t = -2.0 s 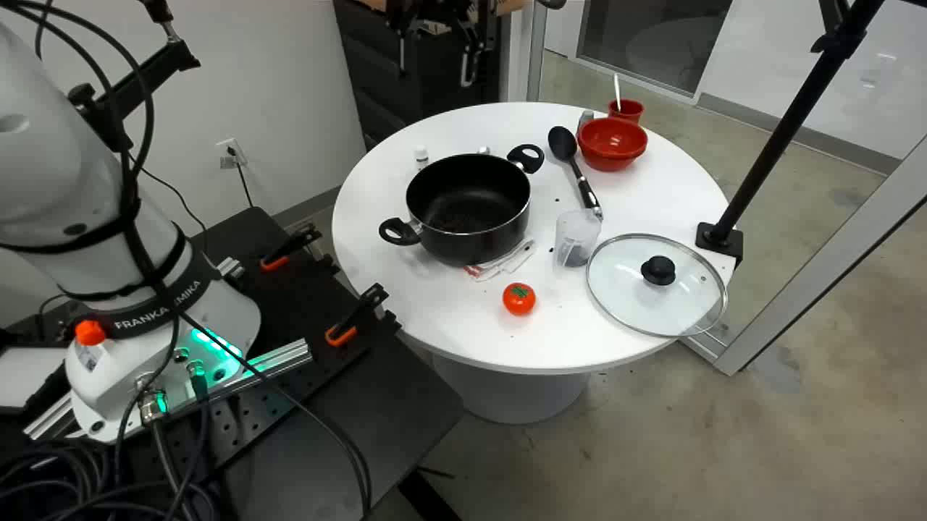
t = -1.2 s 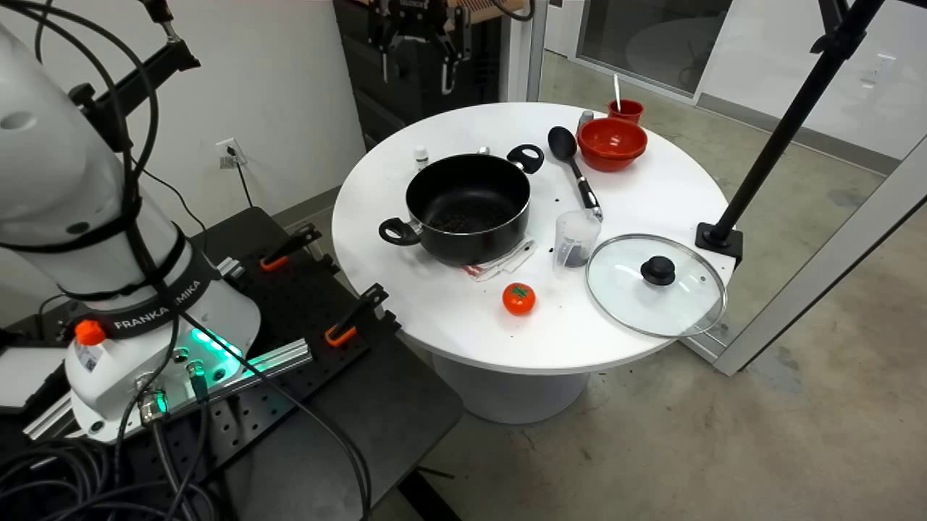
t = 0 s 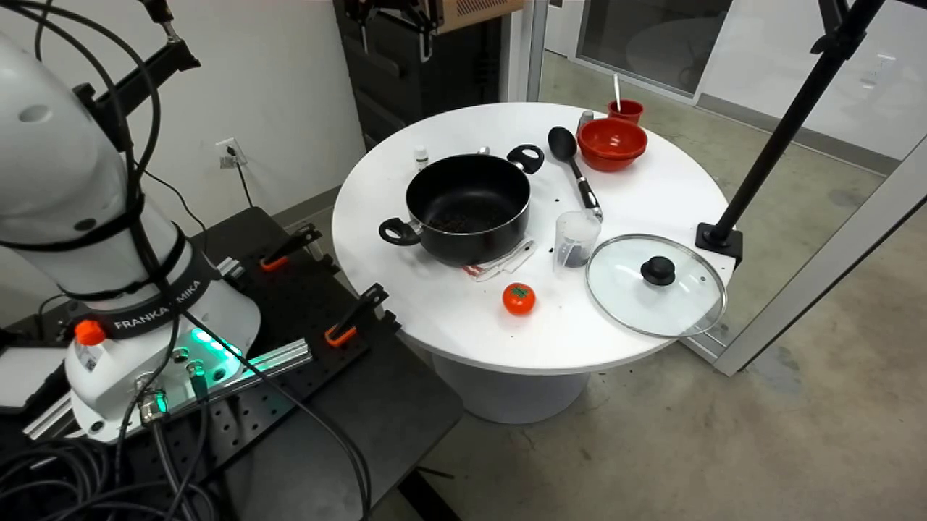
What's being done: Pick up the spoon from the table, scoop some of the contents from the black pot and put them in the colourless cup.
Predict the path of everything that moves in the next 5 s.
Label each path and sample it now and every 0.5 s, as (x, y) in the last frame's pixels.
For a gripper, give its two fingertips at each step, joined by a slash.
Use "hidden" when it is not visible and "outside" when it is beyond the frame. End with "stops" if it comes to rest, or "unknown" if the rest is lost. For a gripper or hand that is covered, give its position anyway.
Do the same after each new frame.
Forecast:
gripper: (425, 61)/(376, 55) (421, 86)/(376, 77) (406, 84)/(364, 77) (429, 79)/(390, 79) (451, 95)/(413, 97) (450, 114)/(410, 117) (440, 139)/(400, 143) (448, 151)/(409, 160) (441, 149)/(404, 160) (450, 155)/(417, 170) (452, 158)/(423, 174)

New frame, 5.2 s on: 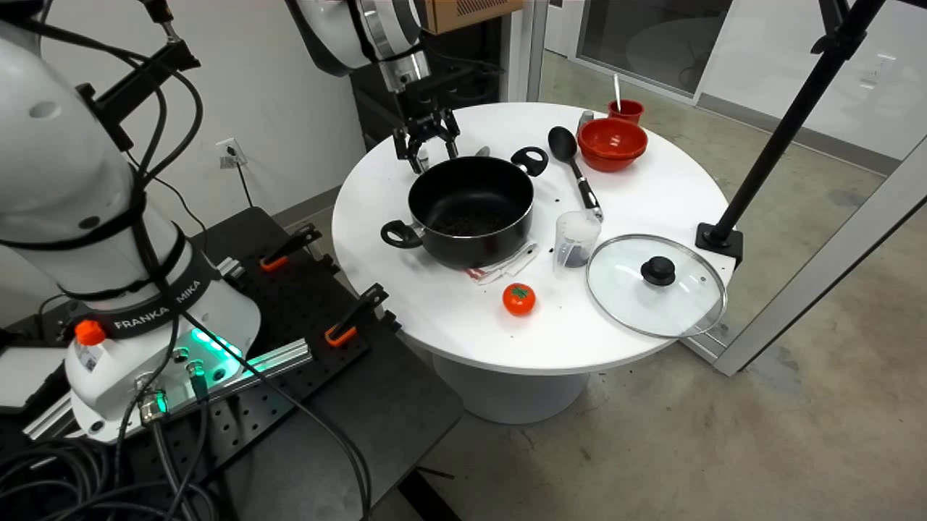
gripper: (454, 159)/(424, 176) (457, 161)/(427, 177) (464, 166)/(432, 181) (456, 165)/(417, 173) (441, 150)/(400, 150) (448, 143)/(411, 139) (443, 154)/(410, 149) (445, 163)/(413, 157) (442, 172)/(411, 166) (445, 184)/(414, 177) (455, 180)/(427, 171)

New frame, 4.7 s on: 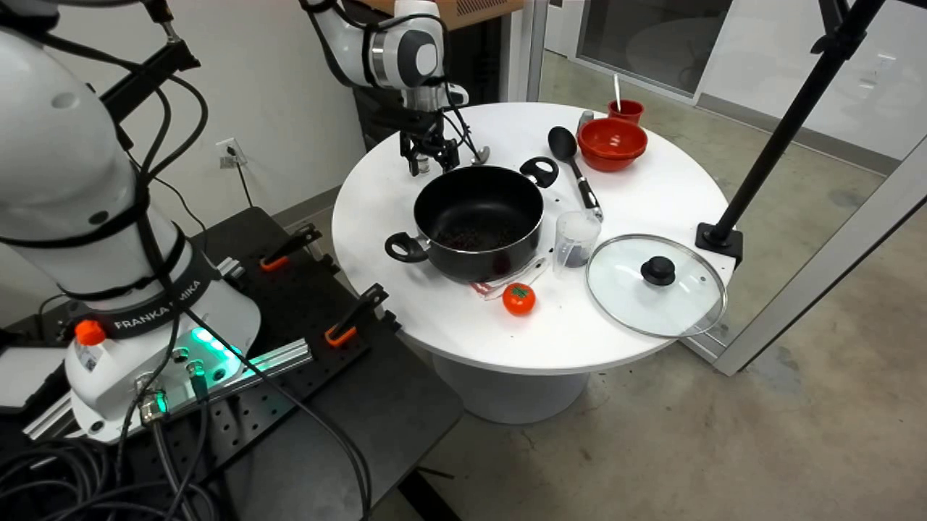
gripper: (446, 184)/(417, 176) (469, 178)/(442, 168) (469, 182)/(442, 171) (461, 183)/(434, 172) (456, 191)/(429, 180) (451, 194)/(435, 187) (444, 194)/(439, 191) (448, 193)/(436, 188) (456, 192)/(429, 180) (458, 188)/(432, 177) (454, 189)/(437, 182)

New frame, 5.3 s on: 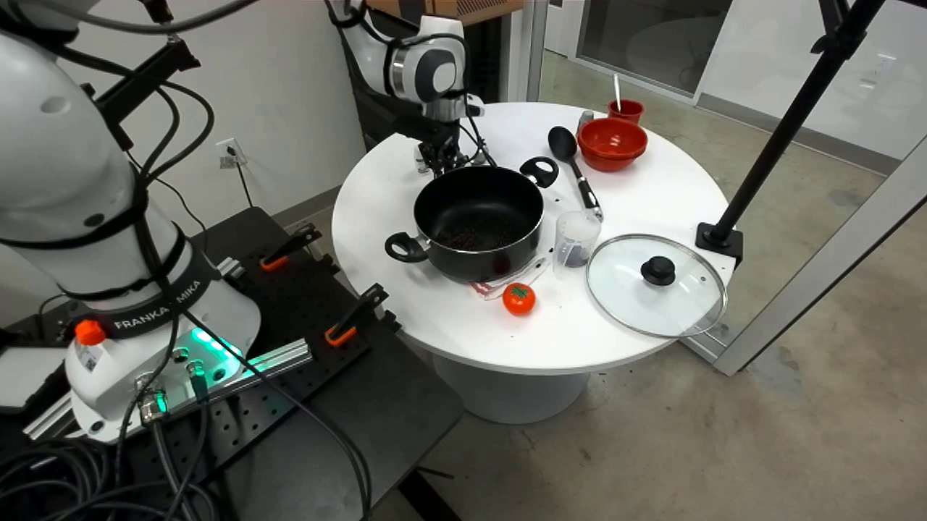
metal spoon with red handle: (462, 174) (460, 174) (472, 156) (484, 131) (481, 99) (468, 78) (466, 78) (472, 110) (479, 132) (481, 151) (478, 180)
gripper: (448, 190)/(439, 186) (444, 188)/(438, 186) (459, 175)/(453, 172) (470, 149)/(464, 147) (470, 113)/(463, 111) (452, 99)/(445, 98) (451, 100)/(443, 99) (456, 129)/(449, 127) (460, 164)/(453, 162) (457, 173)/(450, 170) (454, 211)/(446, 207)

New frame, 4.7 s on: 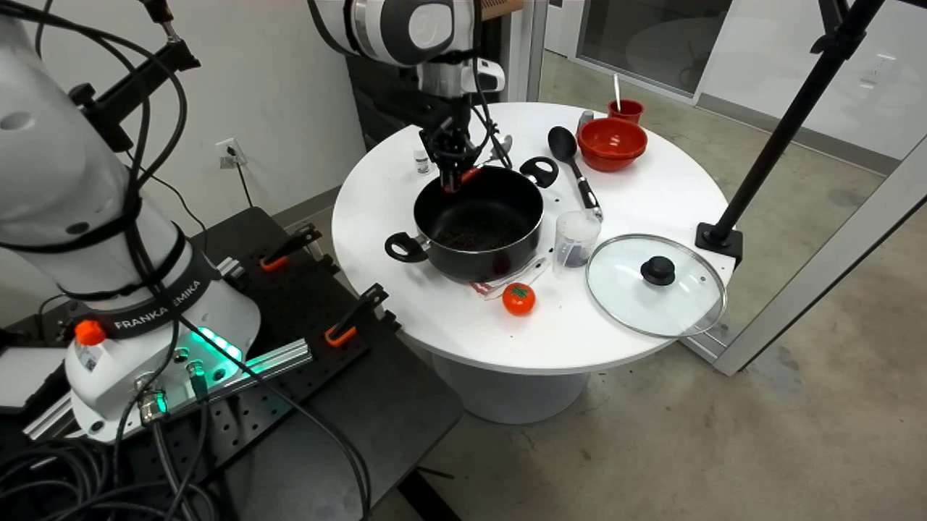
metal spoon with red handle: (479, 165) (476, 191) (462, 194) (448, 210) (448, 211) (448, 211) (448, 211) (448, 210) (461, 189) (462, 207) (457, 239)
gripper: (456, 190)/(449, 187) (452, 216)/(445, 213) (438, 219)/(430, 216) (424, 238)/(416, 234) (424, 237)/(416, 233) (424, 237)/(416, 233) (424, 237)/(416, 233) (425, 236)/(416, 232) (440, 207)/(431, 204) (445, 223)/(437, 219) (432, 262)/(425, 257)

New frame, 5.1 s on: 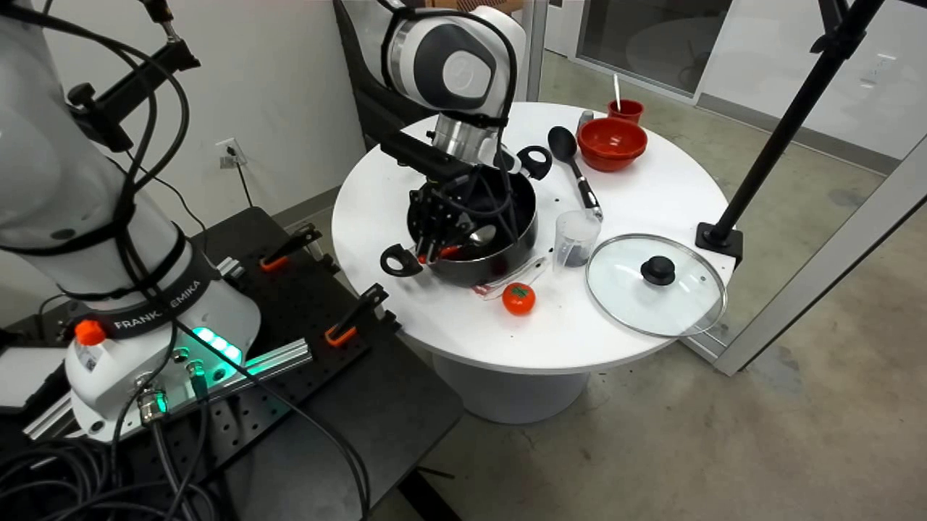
metal spoon with red handle: (456, 247) (455, 237) (459, 211) (438, 195) (419, 201) (413, 209) (415, 202) (416, 197) (426, 201) (439, 212) (441, 224)
gripper: (432, 263)/(424, 258) (433, 254)/(425, 249) (435, 227)/(428, 222) (417, 196)/(408, 190) (402, 201)/(393, 195) (396, 211)/(389, 203) (402, 197)/(397, 187) (398, 193)/(395, 183) (410, 197)/(408, 185) (424, 207)/(422, 195) (427, 213)/(425, 201)

